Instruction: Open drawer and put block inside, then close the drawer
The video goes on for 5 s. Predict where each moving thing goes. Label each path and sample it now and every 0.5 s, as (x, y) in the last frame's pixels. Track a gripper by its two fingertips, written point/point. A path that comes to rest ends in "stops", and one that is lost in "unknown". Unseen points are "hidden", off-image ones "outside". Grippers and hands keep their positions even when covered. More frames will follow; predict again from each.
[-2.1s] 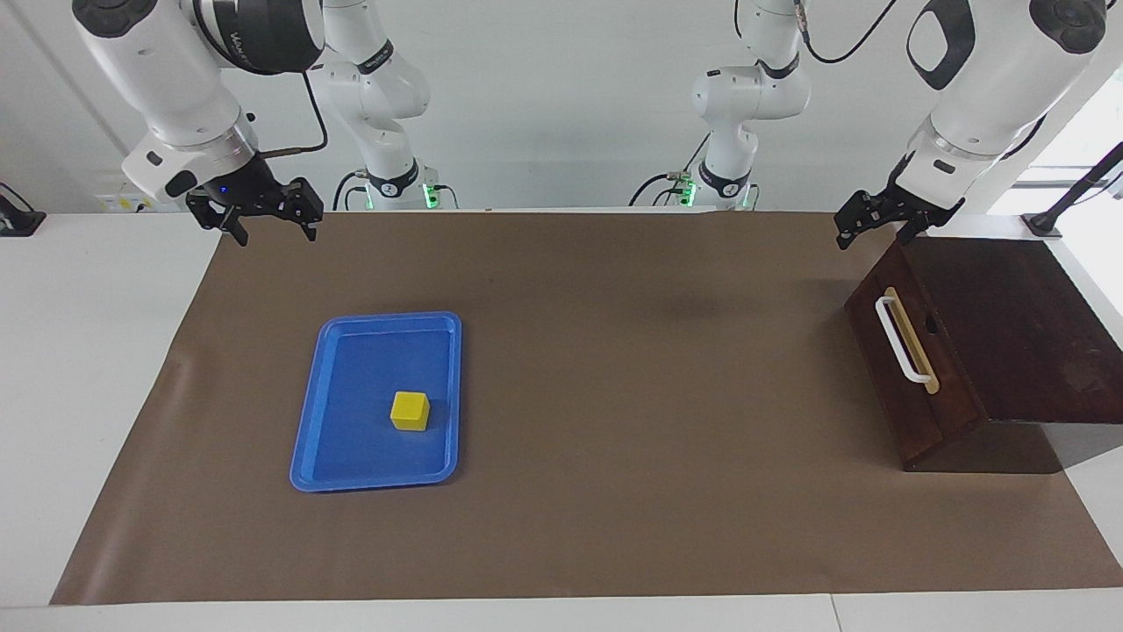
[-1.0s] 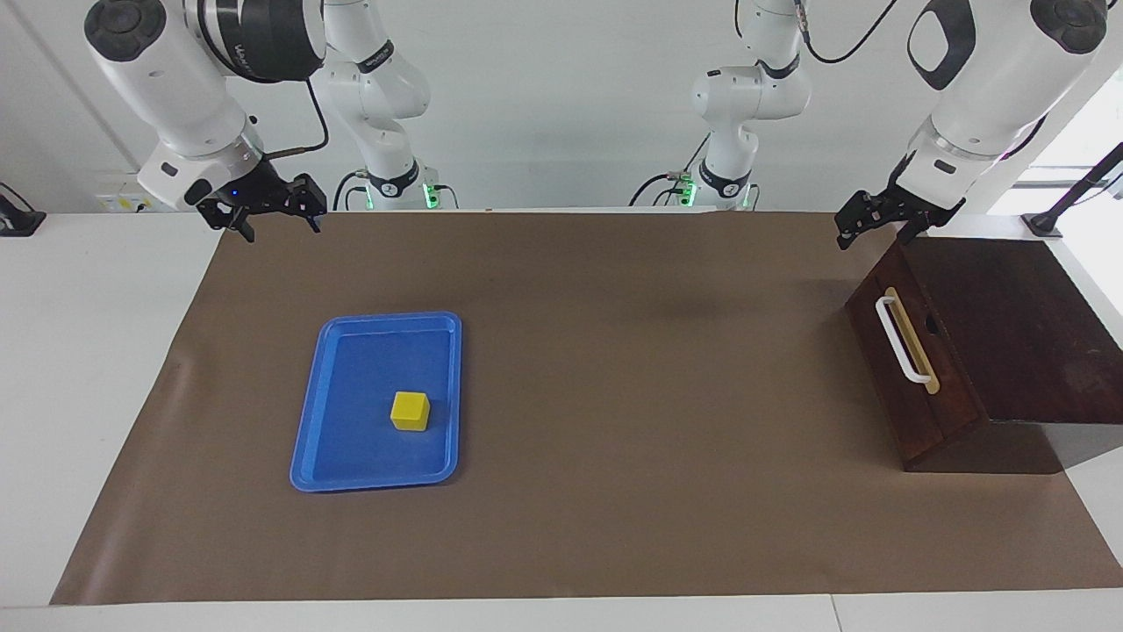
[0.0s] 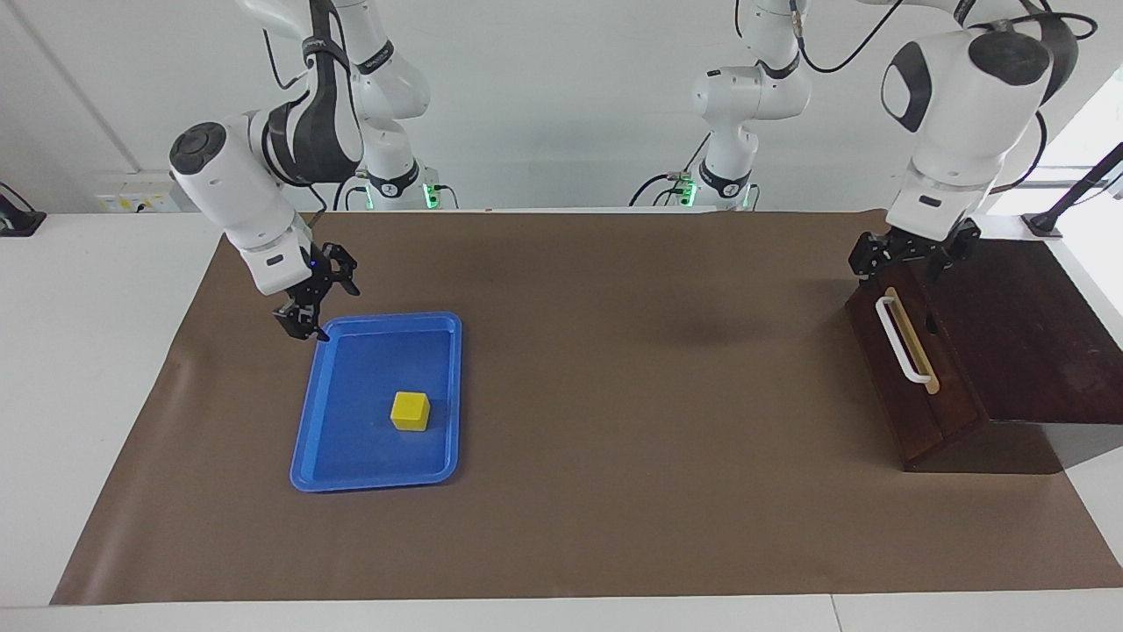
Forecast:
yellow block: (409, 411) (409, 411) (409, 411) (409, 411) (409, 411) (409, 410) (410, 405) (425, 377) (492, 325) (574, 297) (590, 295)
wooden drawer with white handle: (976, 346) (976, 346) (974, 346) (957, 346) (914, 346) (901, 346) stops
robot's left gripper: (870, 283)/(931, 274) (867, 348)/(928, 338) (860, 366)/(917, 357) (823, 380)/(878, 369) (779, 381)/(832, 370) (774, 377)/(827, 364) (789, 347)/(840, 327) (780, 336)/(806, 300) (761, 337)/(755, 290) (666, 332)/(656, 285) (634, 320)/(625, 276)
robot's right gripper: (324, 337)/(353, 295) (368, 378)/(383, 335) (395, 416)/(401, 371) (402, 429)/(403, 384) (403, 432)/(404, 388) (407, 426)/(407, 397) (405, 426)/(405, 400) (415, 387)/(417, 360) (500, 338)/(500, 309) (577, 311)/(575, 285) (587, 312)/(584, 286)

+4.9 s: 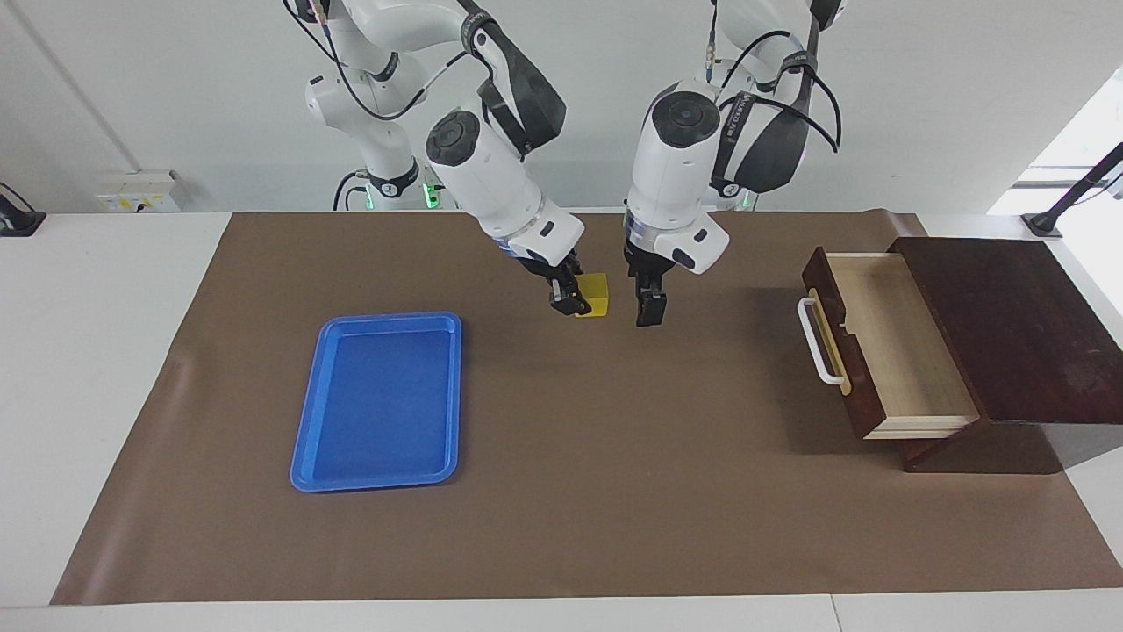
yellow block: (590, 295) (593, 295) (593, 293) (594, 292) (652, 293) (759, 286) (865, 289) (874, 315) (867, 324) (867, 325) hidden
robot's left gripper: (638, 321)/(629, 276) (615, 318)/(608, 275) (609, 311)/(604, 286) (609, 311)/(604, 286) (637, 315)/(631, 289) (835, 298)/(822, 271) (915, 314)/(901, 287) (875, 342)/(865, 317) (896, 340)/(877, 295) (807, 353)/(798, 307) (872, 354)/(858, 310)
robot's right gripper: (587, 312)/(584, 286) (590, 310)/(587, 285) (592, 309)/(588, 284) (591, 310)/(588, 284) (574, 323)/(571, 278) (500, 341)/(508, 292) (414, 358)/(433, 308) (339, 334)/(372, 286) (294, 282)/(346, 246) (266, 241)/(326, 229) (249, 238)/(311, 235)

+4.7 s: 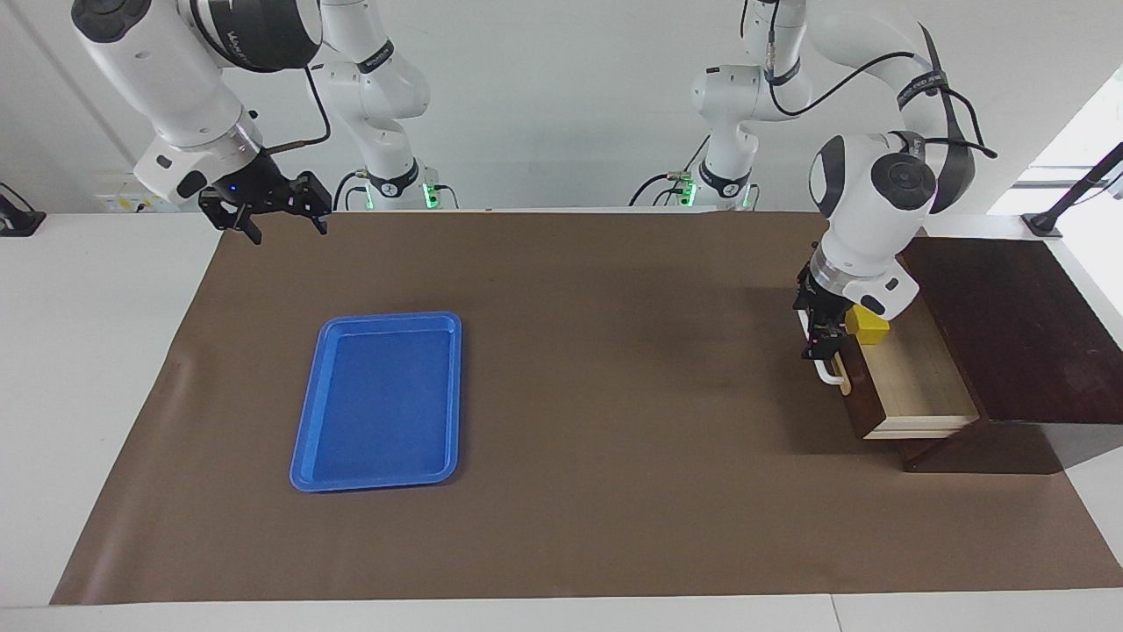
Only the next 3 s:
wooden drawer with white handle: (898, 346) (930, 346) (963, 346) (976, 346) stops
robot's left gripper: (826, 358)/(816, 313) (901, 351)/(887, 307) (928, 344)/(916, 300) (860, 287)/(887, 252) (843, 266)/(890, 249) (857, 262)/(908, 250) (857, 260)/(911, 252)

